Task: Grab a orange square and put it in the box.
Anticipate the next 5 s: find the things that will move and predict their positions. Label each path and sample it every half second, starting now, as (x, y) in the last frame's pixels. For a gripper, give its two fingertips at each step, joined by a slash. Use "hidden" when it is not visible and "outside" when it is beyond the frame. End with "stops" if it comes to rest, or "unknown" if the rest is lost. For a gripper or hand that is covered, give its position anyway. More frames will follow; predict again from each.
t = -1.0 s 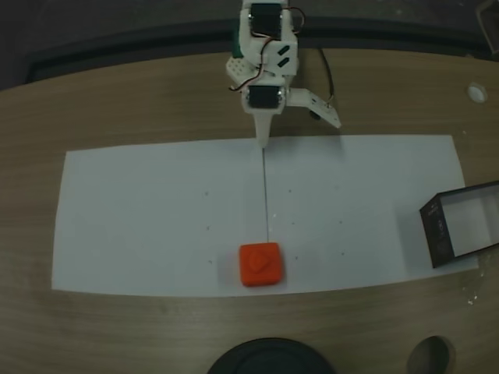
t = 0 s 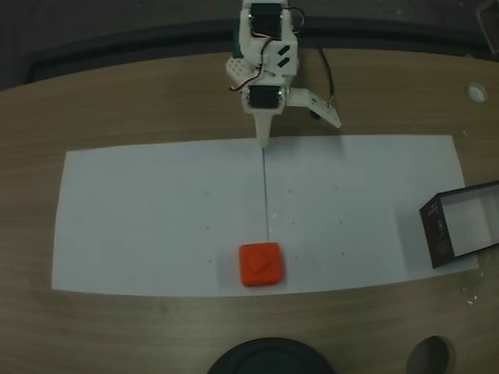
orange square block: (260, 264) (260, 264) (260, 264) (261, 264) (269, 264) (324, 246) (469, 169) (496, 182) (494, 192) (469, 219) (469, 221)
gripper: (262, 160)/(262, 160) (274, 143)/(275, 149) (288, 219)/(286, 197) (274, 273)/(276, 240) (265, 280)/(266, 249) (356, 278)/(348, 260) outside outside outside outside/(494, 184) (472, 193)/(472, 193)

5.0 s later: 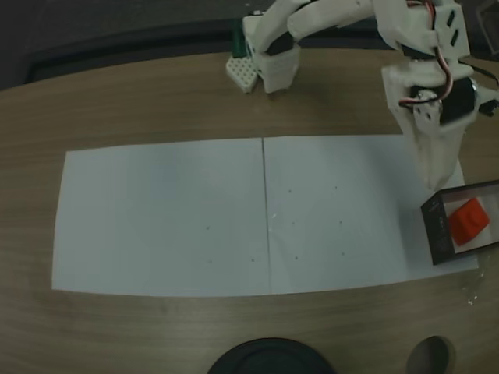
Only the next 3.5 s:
gripper: (472, 193)/(472, 193) outside outside outside (292, 2)/(292, 2) (292, 123)/(292, 123) (274, 169)/(274, 169) (268, 160)/(268, 160)

